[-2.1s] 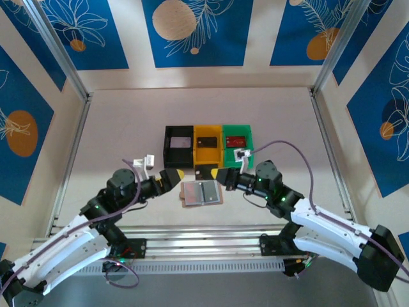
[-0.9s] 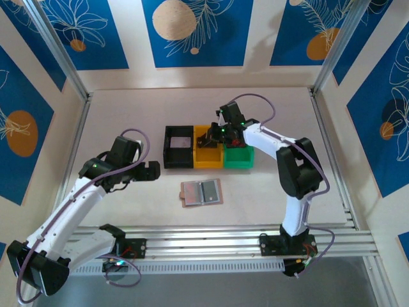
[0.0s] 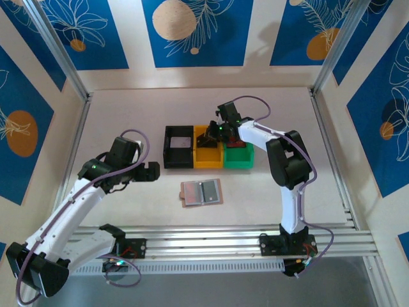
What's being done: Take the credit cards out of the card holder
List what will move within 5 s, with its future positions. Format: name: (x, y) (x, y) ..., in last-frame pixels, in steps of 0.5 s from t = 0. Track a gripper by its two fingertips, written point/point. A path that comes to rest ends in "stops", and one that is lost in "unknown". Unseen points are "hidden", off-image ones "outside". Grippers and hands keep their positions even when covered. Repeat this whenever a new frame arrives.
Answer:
robot's left gripper: (130, 170)/(154, 169) (130, 170)/(154, 169) (130, 170)/(154, 169) (130, 170)/(154, 169) (144, 174)/(166, 170) (178, 191)/(198, 185) (193, 190)/(209, 182) (197, 190)/(208, 184) (199, 190)/(208, 185) stops
robot's right gripper: (209, 135)/(209, 135) (209, 135)/(210, 135) (208, 134)/(213, 136) (211, 125)/(217, 127) (215, 149)/(220, 151) (221, 187)/(224, 188) (219, 185)/(221, 186) (219, 186)/(220, 186) stops

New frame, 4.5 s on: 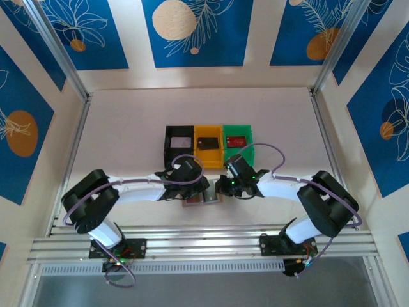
black credit card: (210, 191) (208, 190) (207, 190) (206, 189) (199, 192) (196, 193) (196, 192) (196, 190) (202, 194) (206, 193) (208, 192)
robot's left gripper: (201, 189)/(208, 185) (201, 189)/(206, 186) (201, 188)/(203, 187) (201, 186)/(201, 186) (199, 187)/(199, 186) (196, 187)/(196, 187) (196, 186)/(196, 186) (192, 183)/(192, 183) (197, 186)/(197, 186) (201, 186)/(201, 186) (202, 185)/(202, 185)
robot's right gripper: (218, 187)/(219, 188) (217, 187)/(218, 187) (216, 186)/(216, 186) (215, 186)/(215, 186) (218, 188)/(218, 188) (221, 190)/(221, 190) (221, 187)/(221, 187) (214, 185)/(218, 186) (210, 192)/(217, 192) (206, 192)/(211, 191) (210, 189)/(210, 189)

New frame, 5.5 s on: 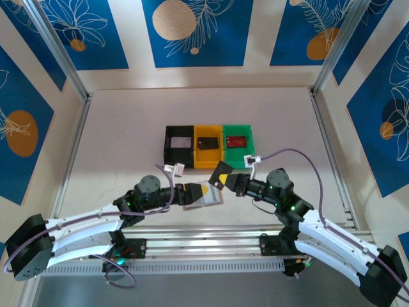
black credit card: (220, 175) (224, 171) (225, 173) (226, 172) (226, 173) (211, 185) (202, 194) (202, 197) (203, 199) (203, 200) (205, 194)
robot's left gripper: (201, 188)/(207, 187) (215, 186)/(220, 185) (220, 179)/(223, 178) (221, 177)/(222, 177) (221, 176)/(221, 176) (201, 182)/(201, 182) (194, 200)/(194, 200) (194, 201)/(194, 201) (195, 200)/(195, 200) (195, 201)/(195, 201) (186, 194)/(193, 197)
robot's right gripper: (223, 173)/(223, 173) (227, 169)/(227, 169) (227, 171)/(227, 171) (229, 170)/(229, 170) (230, 171)/(231, 172) (236, 171)/(243, 175) (223, 180)/(228, 182) (215, 188)/(218, 188) (211, 193)/(213, 192) (211, 194)/(212, 194) (214, 191)/(214, 190)

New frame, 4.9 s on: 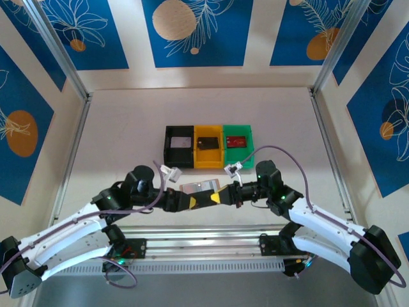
black credit card: (204, 200) (211, 174) (211, 153) (208, 145) (207, 141) (206, 140) (206, 140) (206, 141) stops
robot's left gripper: (190, 199)/(195, 200) (155, 175)/(174, 181) (129, 172)/(154, 175) (124, 172)/(150, 174) (124, 173)/(149, 175) (124, 173)/(150, 175) stops
robot's right gripper: (212, 193)/(212, 193) (221, 171)/(221, 171) (220, 150)/(220, 150) (215, 142)/(215, 142) (212, 137)/(212, 137) (211, 137)/(211, 137) (211, 136)/(211, 136) (211, 136)/(212, 137) (211, 135)/(213, 136) (212, 131)/(215, 132) (214, 133)/(217, 133)

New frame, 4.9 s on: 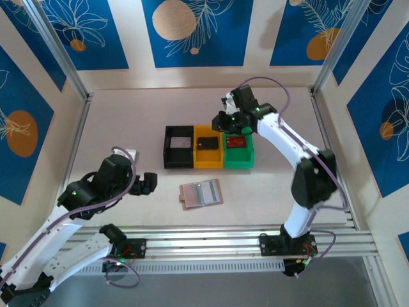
robot's left gripper: (126, 173)/(151, 175) (143, 183)/(166, 184) (160, 196)/(183, 195) (161, 202)/(184, 198) (161, 208)/(183, 204) (160, 211)/(183, 209) stops
robot's right gripper: (215, 127)/(218, 128) (216, 183)/(220, 183) (216, 194)/(220, 194) (216, 192)/(222, 192) (216, 192)/(221, 192) (216, 192)/(221, 192) (216, 190)/(221, 190) (214, 190)/(218, 190) (217, 191)/(222, 192) (218, 191)/(220, 191) (216, 188)/(216, 188)

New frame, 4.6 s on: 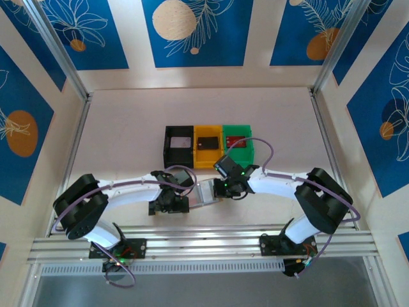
robot's left gripper: (161, 211)/(184, 210) (161, 211)/(184, 210) (161, 211)/(184, 210) (161, 211)/(184, 210) (162, 209)/(185, 208) (162, 207)/(185, 206) (162, 206)/(185, 205) (163, 205)/(185, 204) (164, 204)/(187, 203) (165, 203)/(187, 201) (162, 206)/(185, 205)
robot's right gripper: (218, 191)/(219, 191) (213, 187)/(214, 187) (208, 187)/(210, 187) (203, 192)/(206, 192) (200, 193)/(206, 193) (202, 194)/(209, 193) (205, 192)/(212, 192) (208, 190)/(211, 190) (208, 190)/(210, 190) (204, 189)/(209, 189) (210, 186)/(217, 186)

